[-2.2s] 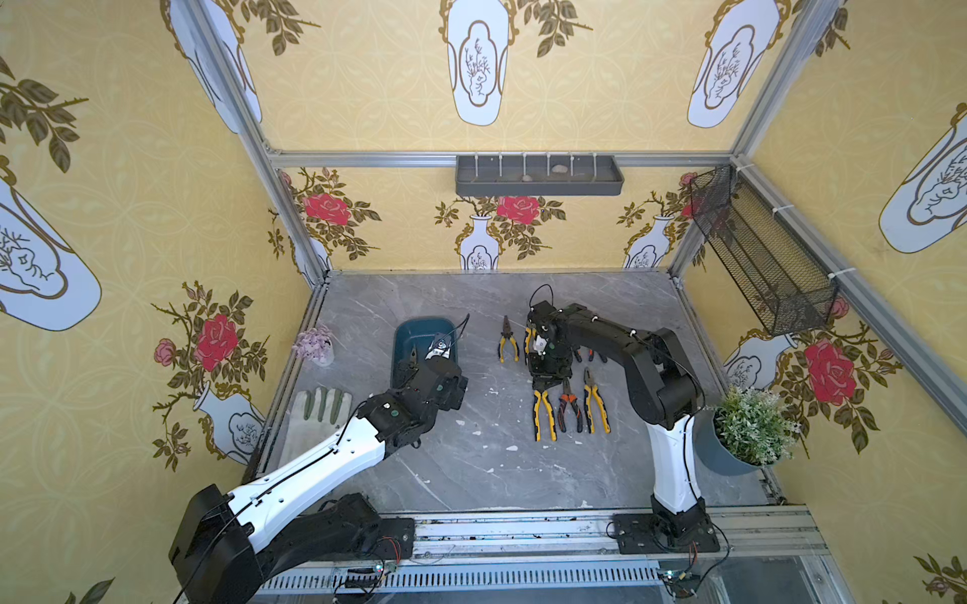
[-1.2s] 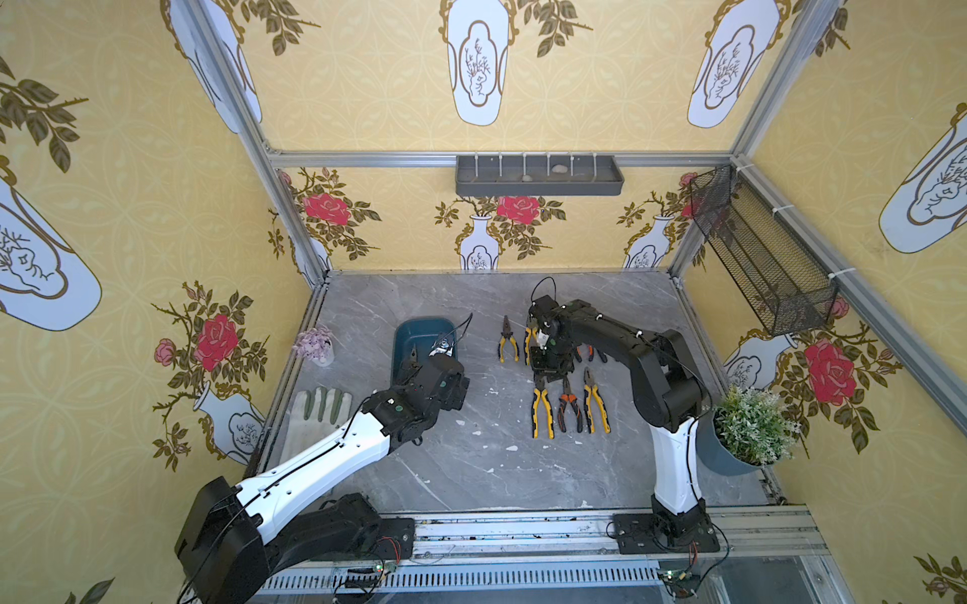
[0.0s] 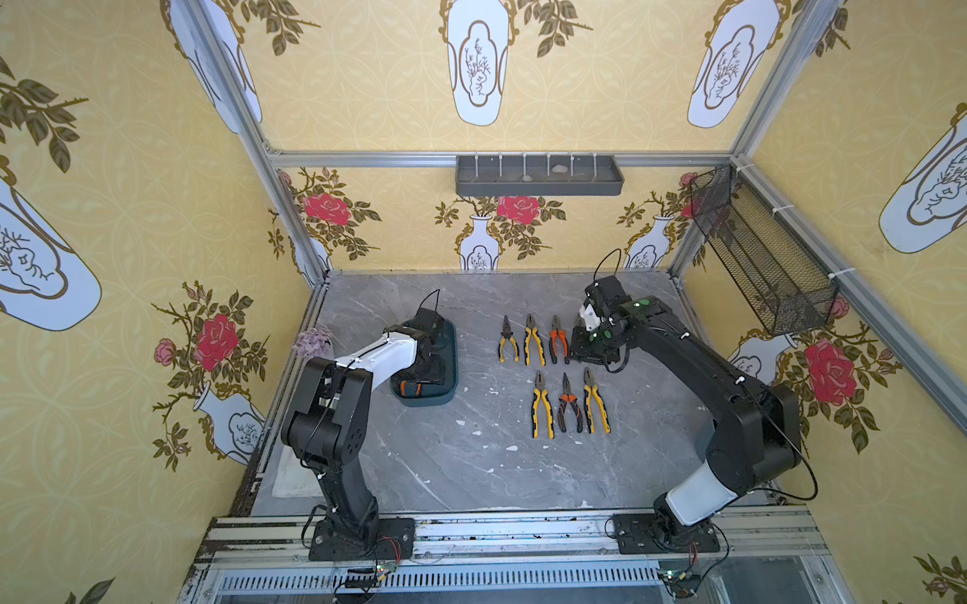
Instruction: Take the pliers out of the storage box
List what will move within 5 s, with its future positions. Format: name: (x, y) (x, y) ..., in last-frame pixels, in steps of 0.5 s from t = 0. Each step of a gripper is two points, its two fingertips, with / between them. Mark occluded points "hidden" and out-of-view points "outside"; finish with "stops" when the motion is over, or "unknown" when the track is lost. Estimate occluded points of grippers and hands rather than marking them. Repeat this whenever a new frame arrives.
robot's left gripper: (404, 378)/(435, 379) (401, 381)/(427, 381) (409, 376)/(432, 376) (399, 390)/(429, 389) (412, 390)/(423, 390) (402, 374)/(420, 373) (398, 376)/(418, 374) (418, 369)/(433, 367) (393, 365)/(414, 363) (384, 381)/(406, 377) (390, 378)/(408, 375)

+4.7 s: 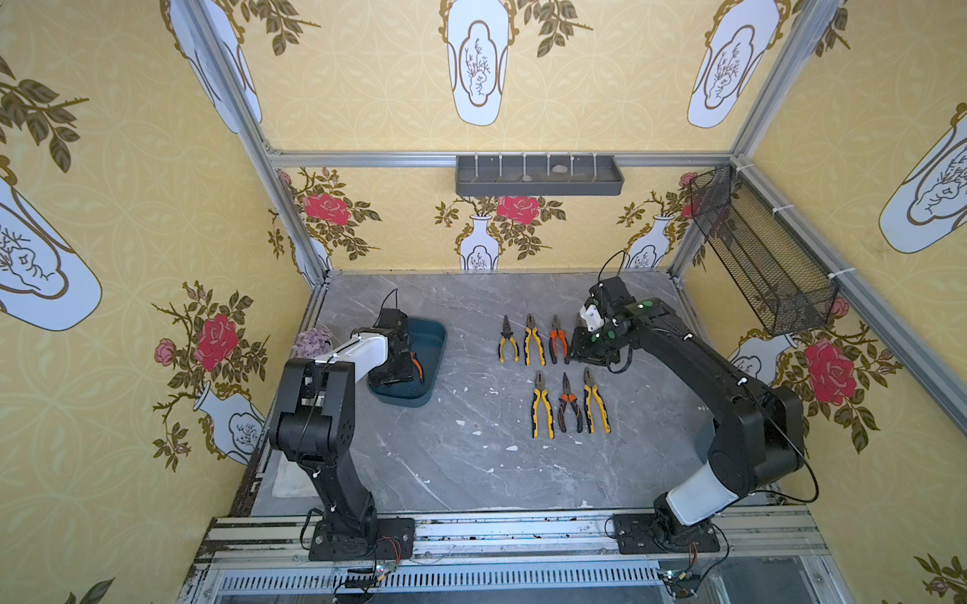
orange and black long-nose pliers: (405, 362) (407, 359) (408, 357) (409, 352) (409, 347) (430, 344) (460, 352) (465, 351) stops
robot's left gripper: (383, 381)/(404, 377) (393, 376)/(410, 373) (394, 374)/(405, 373) (393, 379)/(403, 378) (393, 371)/(396, 370) (408, 359)/(412, 360) (434, 361)/(438, 363) (440, 359)/(443, 360) stops
robot's right gripper: (568, 356)/(580, 358) (569, 357)/(581, 359) (570, 358)/(581, 360) (570, 358)/(582, 360) (572, 356)/(583, 359) (543, 331)/(557, 333) (509, 305)/(526, 309) (469, 319)/(485, 324) (462, 317)/(479, 323) stops

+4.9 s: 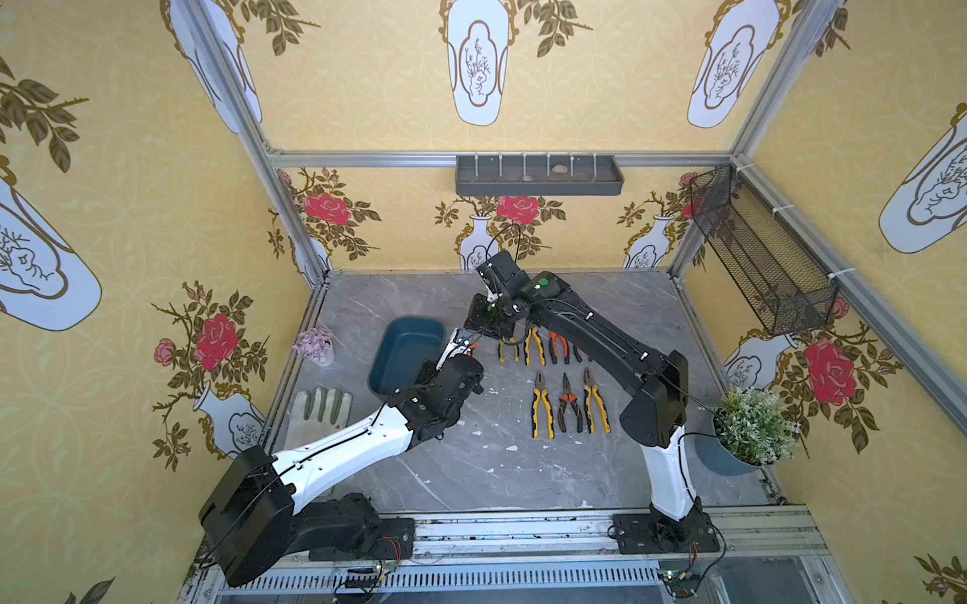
orange and black long-nose pliers: (468, 347) (469, 348) (479, 355) (503, 381) (519, 406) stops
robot's left gripper: (441, 356)/(445, 357) (441, 357)/(444, 358) (421, 353)/(453, 362) (408, 367)/(451, 375) (414, 373)/(455, 381) stops
robot's right gripper: (466, 321)/(477, 326) (464, 326)/(467, 328) (466, 326)/(470, 328) (502, 357)/(506, 357) (512, 388)/(516, 388) (511, 389)/(515, 390) (504, 386)/(511, 387) (503, 387)/(510, 388) (508, 388)/(513, 389) stops

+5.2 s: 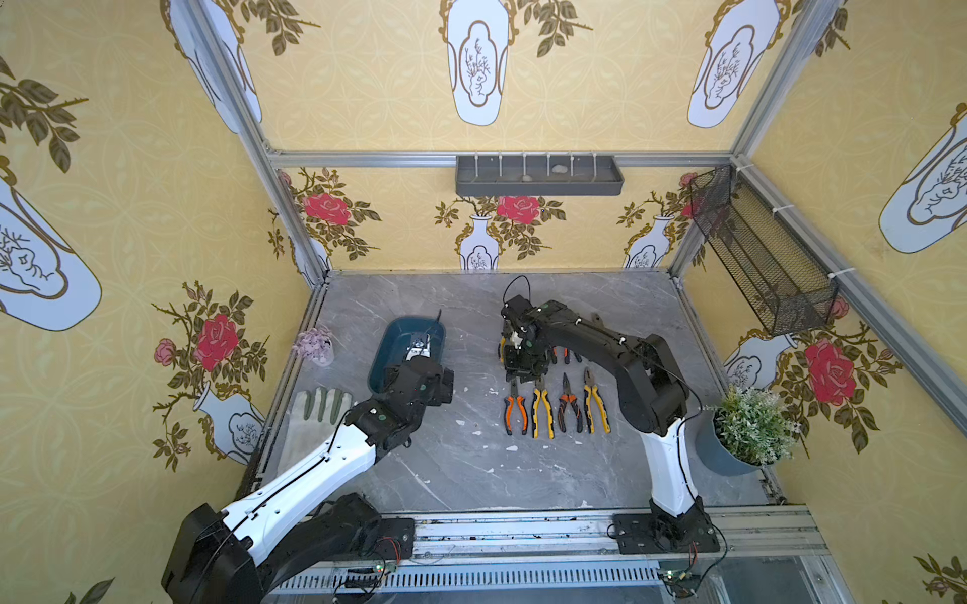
teal storage box: (406, 359) (406, 359) (410, 359) (421, 356) (443, 355) (454, 356) (460, 356) stops
robot's left gripper: (403, 366)/(443, 369) (355, 351)/(384, 346) (373, 362)/(387, 361) (388, 359)/(390, 359) (412, 358)/(414, 358) (425, 359)/(427, 359) (431, 361)/(433, 361) (424, 362)/(442, 360) (405, 330)/(444, 326) (334, 338)/(380, 329) (327, 382)/(367, 372)
robot's right gripper: (507, 376)/(519, 377) (525, 363)/(538, 365) (540, 371)/(553, 374) (540, 373)/(552, 375) (540, 374)/(553, 376) (541, 376)/(554, 378) (541, 376)/(554, 379) (541, 376)/(554, 379) (541, 349)/(570, 353) (598, 322)/(639, 326) (619, 357)/(658, 359)

